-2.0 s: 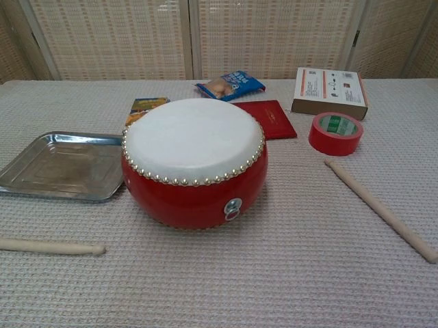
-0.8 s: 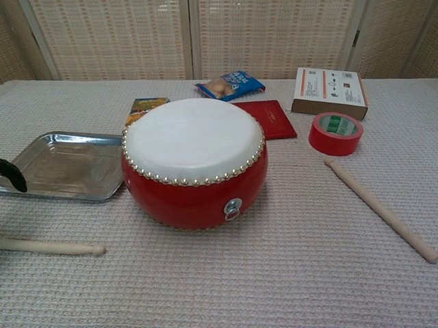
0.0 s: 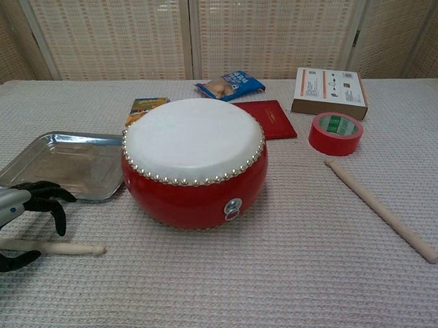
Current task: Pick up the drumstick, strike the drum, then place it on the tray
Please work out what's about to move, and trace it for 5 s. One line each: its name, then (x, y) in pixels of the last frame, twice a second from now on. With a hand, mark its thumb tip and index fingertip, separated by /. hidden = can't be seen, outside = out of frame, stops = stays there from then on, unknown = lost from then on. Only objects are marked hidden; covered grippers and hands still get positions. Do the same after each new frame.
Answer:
wooden drumstick: (41, 247) (41, 247) (42, 244) (26, 217) (11, 174) (14, 191) (15, 195) (27, 188) (38, 185) (39, 189) (38, 192)
black and silver robot hand: (40, 254)/(62, 234) (52, 257)/(69, 241) (53, 254)/(66, 244) (47, 225)/(55, 210) (11, 172)/(14, 146) (0, 161)/(0, 142) (0, 159)/(0, 139) (38, 150)/(30, 135) (68, 152)/(57, 139) (75, 166)/(67, 152) (72, 189)/(67, 163)

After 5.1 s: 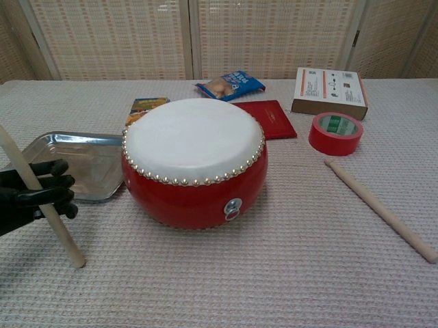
wooden drumstick: (38, 193) (35, 199) (30, 215) (33, 205) (47, 198) (35, 145) (59, 88) (103, 104) (115, 113) (115, 114) (113, 122)
black and silver robot hand: (71, 194)/(66, 165) (75, 210)/(68, 180) (83, 238)/(73, 204) (84, 249)/(53, 229) (56, 242)/(32, 226) (41, 195)/(17, 178) (48, 129)/(28, 112) (72, 124)/(70, 109) (76, 135)/(82, 117) (76, 138)/(80, 119) (71, 144)/(76, 126)

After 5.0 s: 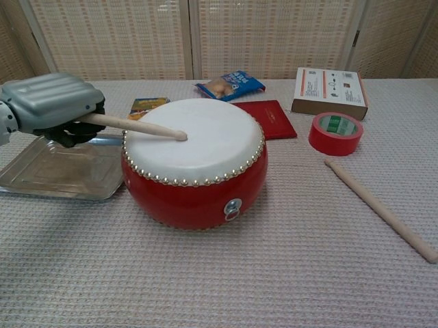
wooden drumstick: (113, 122) (108, 122) (103, 104) (103, 110) (103, 109) (104, 102) (104, 118) (100, 118) (95, 96) (82, 75) (63, 85)
black and silver robot hand: (71, 143)/(77, 126) (69, 147)/(73, 127) (65, 134)/(67, 114) (63, 138)/(67, 119) (65, 140)/(68, 119) (65, 135)/(68, 113) (63, 145)/(67, 126) (61, 146)/(65, 126) (58, 131)/(60, 108) (49, 114)/(47, 90) (33, 117)/(34, 97)

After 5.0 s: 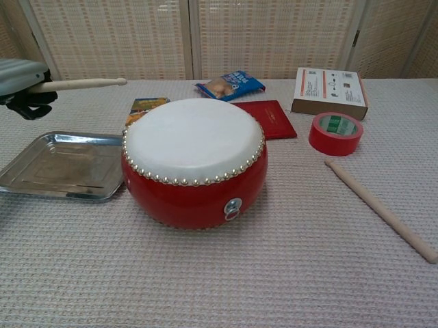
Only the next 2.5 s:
wooden drumstick: (62, 85) (74, 116) (74, 135) (74, 145) (78, 150) (77, 154)
black and silver robot hand: (31, 117)/(33, 98) (46, 135)/(58, 117) (53, 144)/(74, 125) (59, 141)/(74, 114) (56, 123)/(61, 80) outside

